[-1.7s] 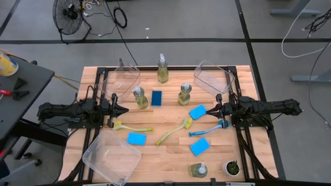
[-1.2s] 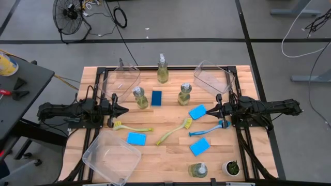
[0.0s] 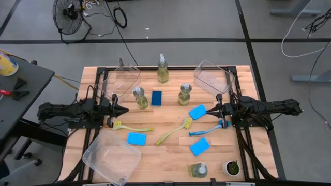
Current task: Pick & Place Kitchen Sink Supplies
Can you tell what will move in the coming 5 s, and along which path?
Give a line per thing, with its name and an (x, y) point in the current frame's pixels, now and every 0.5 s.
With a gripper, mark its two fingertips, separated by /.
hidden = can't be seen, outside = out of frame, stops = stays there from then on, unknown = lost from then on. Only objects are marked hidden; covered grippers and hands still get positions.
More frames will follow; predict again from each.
robot's left gripper: (129, 110)/(129, 111) (129, 110)/(129, 111) (129, 110)/(129, 111) (128, 109)/(128, 110) (125, 105)/(125, 105) (117, 96)/(117, 96) (120, 94)/(120, 94) (119, 90)/(119, 90) (117, 86)/(117, 87) (116, 86)/(116, 86) (117, 82)/(117, 83)
robot's right gripper: (206, 113)/(206, 112) (206, 111)/(206, 110) (206, 111)/(206, 110) (207, 111)/(206, 110) (209, 97)/(209, 97) (215, 92)/(215, 91) (217, 87)/(217, 86) (214, 84)/(214, 84) (208, 81)/(208, 81) (200, 82)/(200, 82) (200, 78)/(200, 77)

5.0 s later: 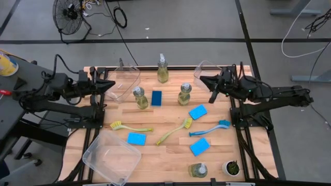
clear soap pump bottle: (185, 95) (185, 95) (185, 95) (185, 95) (185, 95) (185, 94) (185, 94) (184, 89) (184, 78) (191, 65) (205, 57)
robot's right gripper: (200, 78)/(200, 77) (196, 78)/(198, 74) (189, 87)/(191, 81) (183, 91)/(186, 83) (181, 90)/(184, 83) (182, 88)/(183, 84) (182, 87)/(183, 84) (181, 83)/(182, 80) (182, 70)/(184, 67) (191, 51)/(193, 48) (204, 44)/(207, 42)

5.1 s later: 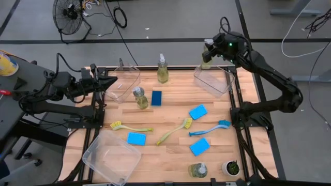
clear soap pump bottle: (208, 55) (207, 58) (207, 62) (206, 66) stops
robot's right gripper: (205, 44)/(208, 42) (208, 47)/(211, 45) (207, 51)/(210, 50) (206, 55)/(209, 54) (207, 57)/(210, 56) (206, 57)/(211, 56) (205, 57)/(211, 55) (208, 52)/(216, 48) (205, 58)/(212, 53) (196, 70)/(202, 64) (191, 81)/(195, 74)

